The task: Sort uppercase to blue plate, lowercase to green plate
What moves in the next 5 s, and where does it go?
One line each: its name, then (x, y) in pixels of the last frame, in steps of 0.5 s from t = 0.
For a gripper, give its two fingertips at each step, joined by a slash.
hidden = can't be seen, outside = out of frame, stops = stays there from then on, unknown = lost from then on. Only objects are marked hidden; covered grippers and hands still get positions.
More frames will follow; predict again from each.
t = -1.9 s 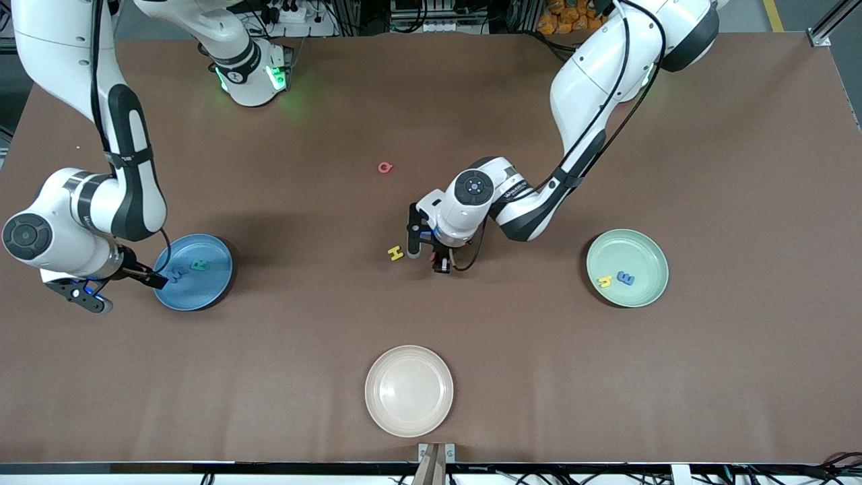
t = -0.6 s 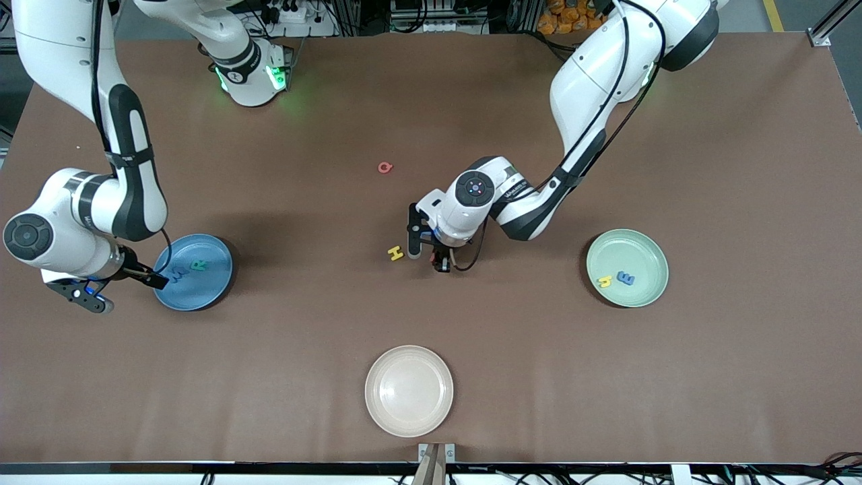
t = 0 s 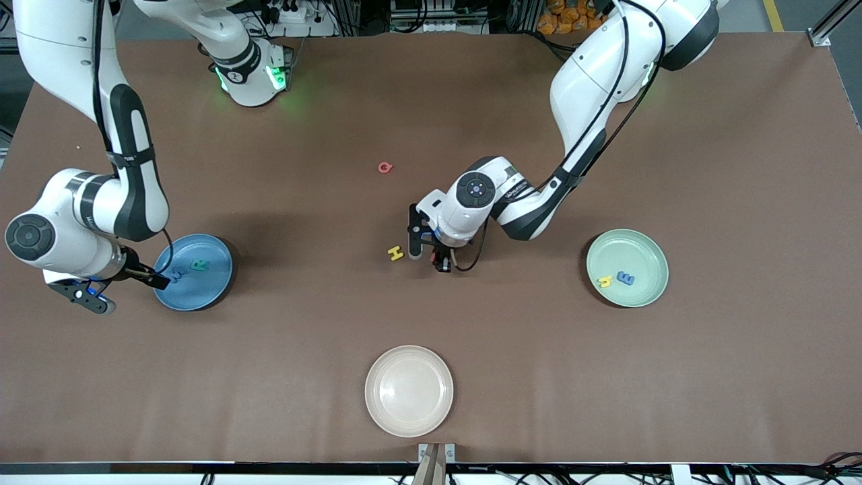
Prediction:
red letter w: (436, 256) (436, 256) (445, 266) (472, 280) hidden hidden hidden hidden hidden hidden hidden
robot's left gripper: (435, 253)/(435, 263) (435, 253)/(436, 263) (443, 261)/(444, 271) (467, 273)/(469, 283) (518, 283)/(521, 294) (581, 288)/(585, 299) (605, 277)/(608, 287) (606, 266)/(609, 276) (610, 260)/(614, 272) (610, 255)/(617, 277) (599, 257)/(609, 283)
robot's right gripper: (132, 263)/(164, 281) (142, 265)/(174, 282) (160, 268)/(191, 286) (167, 275)/(195, 296) (222, 277)/(244, 303) (318, 279)/(334, 310) (362, 264)/(372, 298) (395, 242)/(408, 272) (393, 235)/(408, 263) (389, 236)/(404, 265) (387, 238)/(401, 267)

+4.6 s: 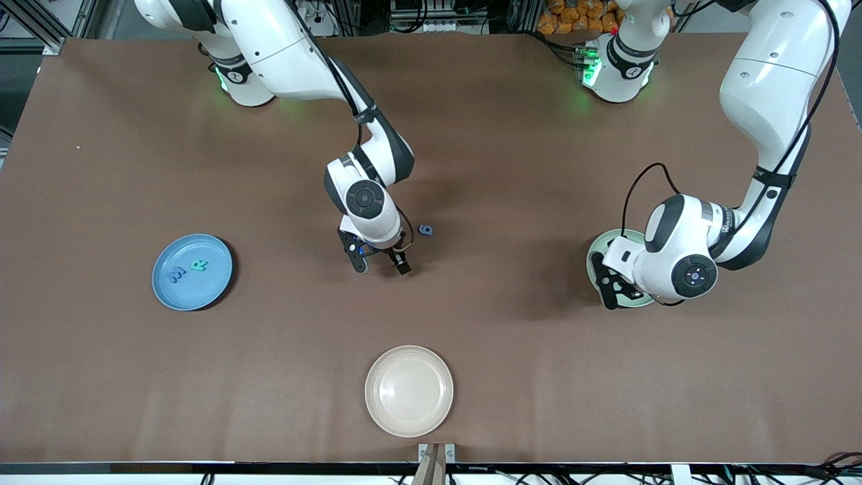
robot's left gripper: (609, 255)/(616, 278) (593, 257)/(604, 284) (562, 252)/(583, 284) (566, 254)/(591, 285) (577, 260)/(600, 295) (580, 266)/(603, 301) (587, 285)/(614, 320) (525, 254)/(560, 274) (447, 229)/(480, 247) (432, 229)/(465, 244) (420, 226)/(453, 238)
robot's right gripper: (388, 237)/(403, 265) (387, 238)/(401, 267) (394, 250)/(399, 260) (362, 277)/(367, 288) (271, 286)/(277, 297) (197, 277)/(205, 288) (189, 267)/(208, 294) (178, 267)/(201, 297) (204, 265)/(225, 294) (241, 246)/(263, 273) (231, 232)/(253, 260)

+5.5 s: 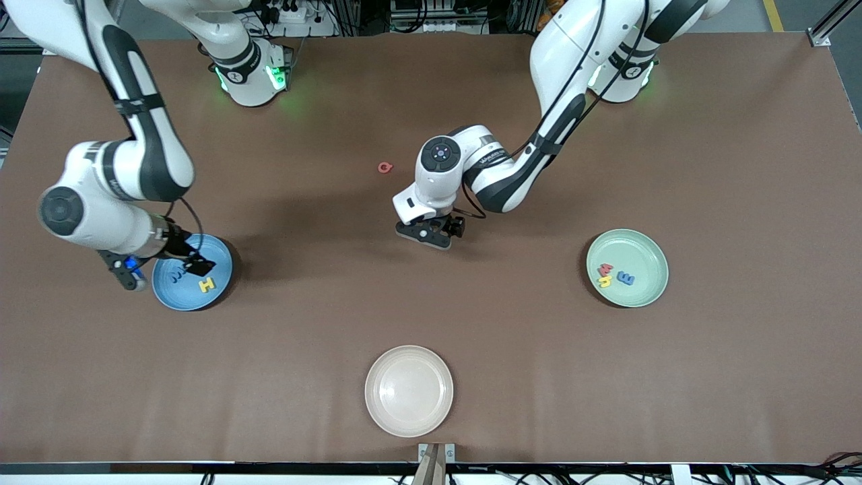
robot's left gripper: (415, 225)/(447, 235) (412, 224)/(443, 235) (411, 223)/(441, 234) (414, 226)/(439, 235) (413, 226)/(436, 234) (414, 227)/(431, 233) (415, 227)/(429, 232) (416, 228)/(428, 232) (430, 242)/(442, 246) (488, 264)/(501, 268) (564, 269)/(579, 273)
robot's right gripper: (188, 238)/(210, 265) (171, 239)/(196, 265) (147, 242)/(179, 262) (134, 250)/(169, 268) (127, 254)/(162, 272) (111, 254)/(144, 273) (107, 256)/(140, 275) (108, 256)/(141, 275) (107, 259)/(140, 278) (117, 259)/(149, 279) (189, 249)/(219, 272)

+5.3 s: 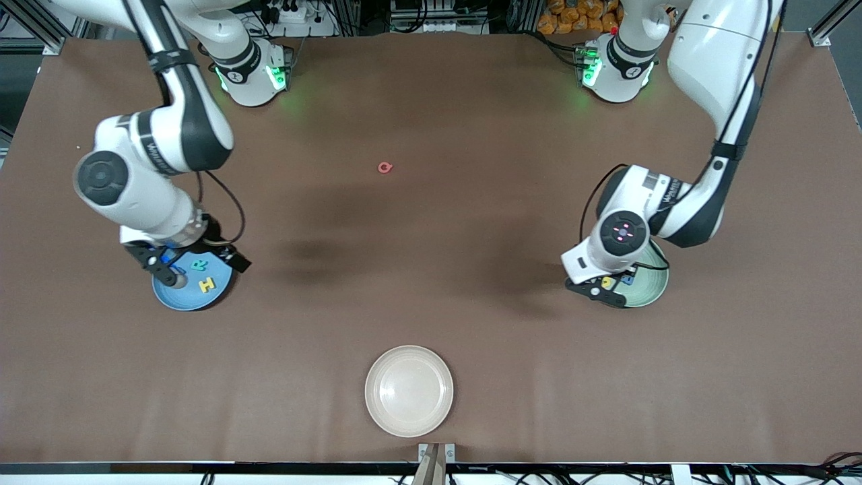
robot's left gripper: (592, 265)/(607, 270) (621, 259)/(635, 265) (615, 260)/(639, 269) (639, 287)/(682, 297) (664, 294)/(710, 298) (691, 284)/(738, 281) (702, 272)/(752, 267) (712, 270)/(762, 258) (721, 262)/(771, 250) (723, 254)/(774, 242) (724, 243)/(775, 231)
robot's right gripper: (218, 240)/(246, 265) (277, 222)/(298, 250) (328, 198)/(341, 228) (360, 166)/(372, 196) (365, 157)/(378, 186) (371, 152)/(383, 180) stops

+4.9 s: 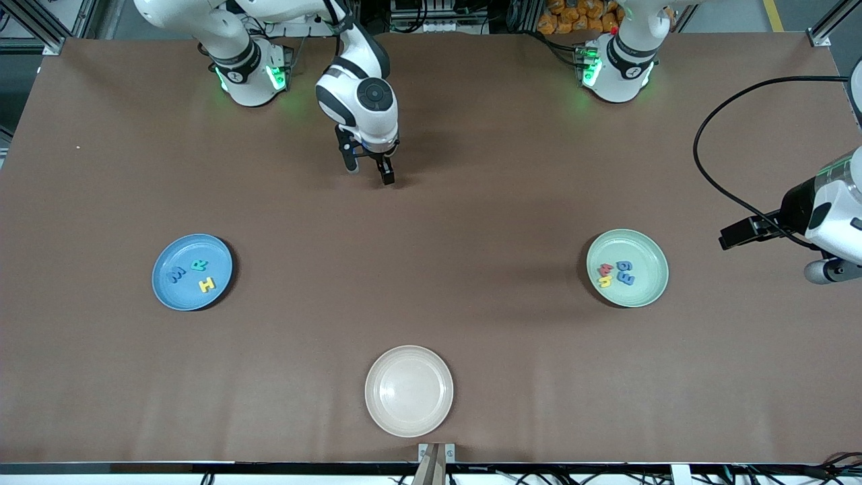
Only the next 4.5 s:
red letter Q: hidden hidden hidden hidden hidden hidden hidden (386, 168) (382, 179) (374, 190)
robot's left gripper: (724, 245)/(775, 233) (733, 240)/(783, 227) stops
robot's right gripper: (376, 151)/(386, 179) (376, 152)/(386, 180) (378, 156)/(387, 184) (377, 158)/(385, 186) (378, 158)/(385, 186) (379, 158)/(386, 186) (380, 157)/(387, 184) (384, 164)/(388, 181) (386, 169)/(389, 179) (359, 199)/(361, 210)

